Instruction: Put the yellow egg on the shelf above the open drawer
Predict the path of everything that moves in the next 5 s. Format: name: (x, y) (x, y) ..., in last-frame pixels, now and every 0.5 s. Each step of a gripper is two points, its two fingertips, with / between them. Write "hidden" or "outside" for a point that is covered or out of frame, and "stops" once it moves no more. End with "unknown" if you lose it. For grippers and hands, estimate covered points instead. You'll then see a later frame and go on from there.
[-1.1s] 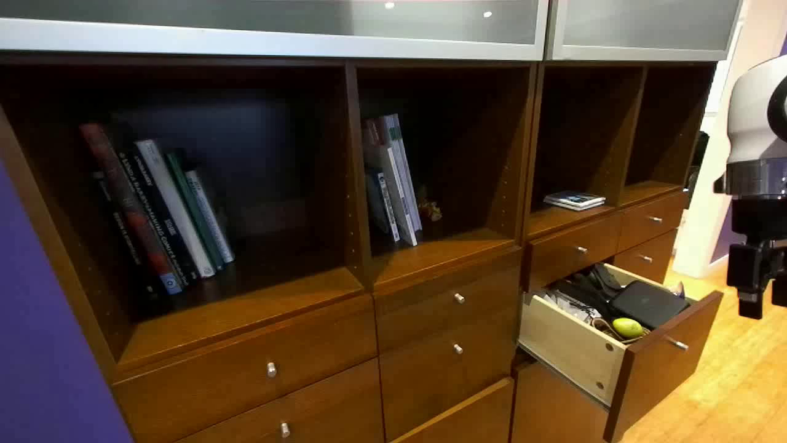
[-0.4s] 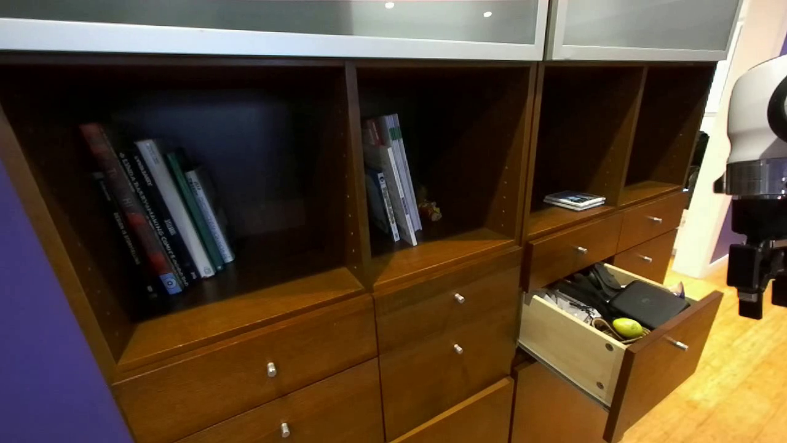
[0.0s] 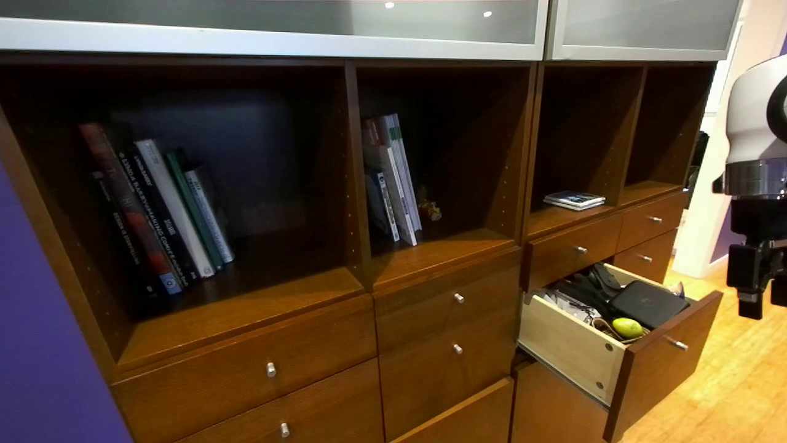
yellow egg: (627, 327) (627, 327) (627, 327) (627, 327) (628, 328) (628, 328) (628, 328) (626, 318) (629, 296) (618, 261) (606, 227)
gripper: (783, 304)/(752, 316) (699, 292)/(682, 313) (664, 295)/(649, 314) (652, 312)/(639, 331) (641, 316)/(629, 331) (638, 317)/(628, 331) (637, 321)/(629, 333) (632, 311)/(625, 322) (639, 290)/(632, 300) (634, 231)/(626, 242) (608, 190)/(601, 203)

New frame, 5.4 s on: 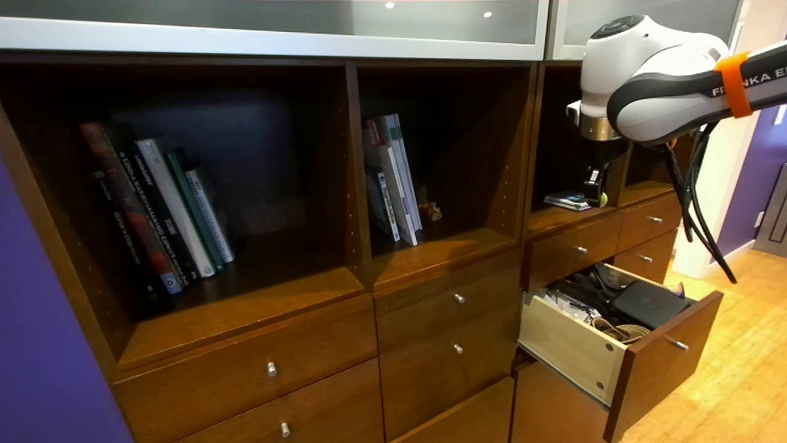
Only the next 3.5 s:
yellow egg: (596, 199) (586, 197) (565, 198) (554, 203) stops
gripper: (601, 192)/(595, 204) (590, 189)/(585, 202) (569, 190)/(565, 203) (562, 198)/(559, 210) (564, 188)/(559, 210) (587, 189)/(581, 210) (625, 177)/(619, 195) (637, 168)/(627, 186)

